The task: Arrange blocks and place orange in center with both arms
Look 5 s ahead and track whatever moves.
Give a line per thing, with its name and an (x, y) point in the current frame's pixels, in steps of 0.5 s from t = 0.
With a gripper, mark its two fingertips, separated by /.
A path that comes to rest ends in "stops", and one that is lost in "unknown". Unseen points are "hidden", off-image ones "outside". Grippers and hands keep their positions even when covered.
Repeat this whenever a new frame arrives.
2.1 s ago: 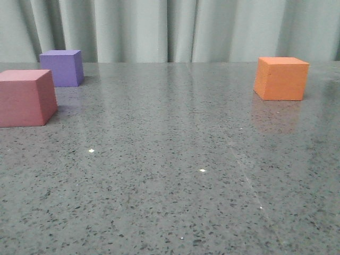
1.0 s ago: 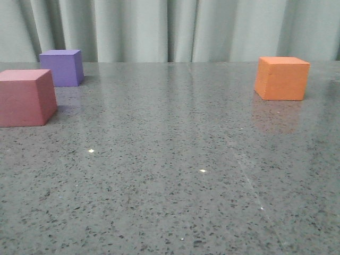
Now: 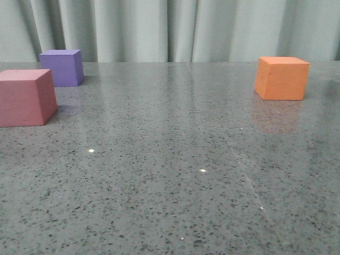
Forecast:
orange block: (282, 78) (282, 78) (282, 78) (282, 78) (282, 78) (282, 78) (282, 78) (282, 78) (283, 78) (262, 67) (226, 49)
right gripper: outside outside outside outside outside (262, 35)/(311, 39) (262, 62)/(311, 63) (260, 79)/(307, 79) (261, 81)/(306, 80) (241, 69)/(284, 67) (204, 49)/(248, 48)

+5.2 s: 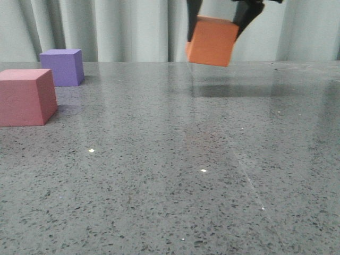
orange block: (212, 41) (165, 74) (161, 79) stops
right gripper: (190, 41)/(234, 40) (143, 73)/(184, 80) (136, 77)/(182, 85) (130, 61)/(177, 71) (142, 11)/(189, 20) outside outside (271, 8)/(332, 18) (275, 7)/(334, 17) (282, 6)/(338, 17) (286, 5)/(339, 17)

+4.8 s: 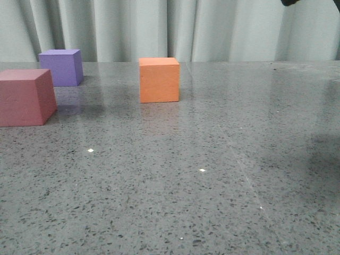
orange block: (160, 80) (160, 80) (160, 80) (160, 80) (160, 80) (159, 78) (152, 64) (117, 21) (61, 2) (33, 21) (41, 55)
left gripper: outside (141, 25)/(137, 23) (157, 45)/(154, 41) (162, 67)/(160, 60) (163, 85)/(160, 75) (160, 87)/(158, 79) (154, 72)/(146, 65) (129, 26)/(97, 24) (76, 5)/(36, 2) (51, 27)/(4, 22) (60, 62)/(14, 57)
right gripper: (286, 5)/(339, 17) (286, 5)/(339, 17) (285, 5)/(339, 17) (285, 5)/(339, 17) (286, 7)/(339, 19) (285, 14)/(339, 25) (282, 8)/(339, 20) (279, 3)/(337, 15) (276, 1)/(334, 11) (274, 0)/(332, 8) (272, 0)/(331, 7)

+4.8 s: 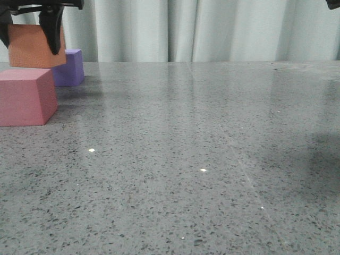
orange block: (37, 46) (48, 68) (49, 72) (49, 76) stops
left gripper: (55, 54)/(9, 48) (66, 73)/(22, 69) (68, 78)/(23, 73) (70, 83)/(23, 77) (71, 58)/(22, 57) (72, 44)/(21, 46) outside outside outside outside outside

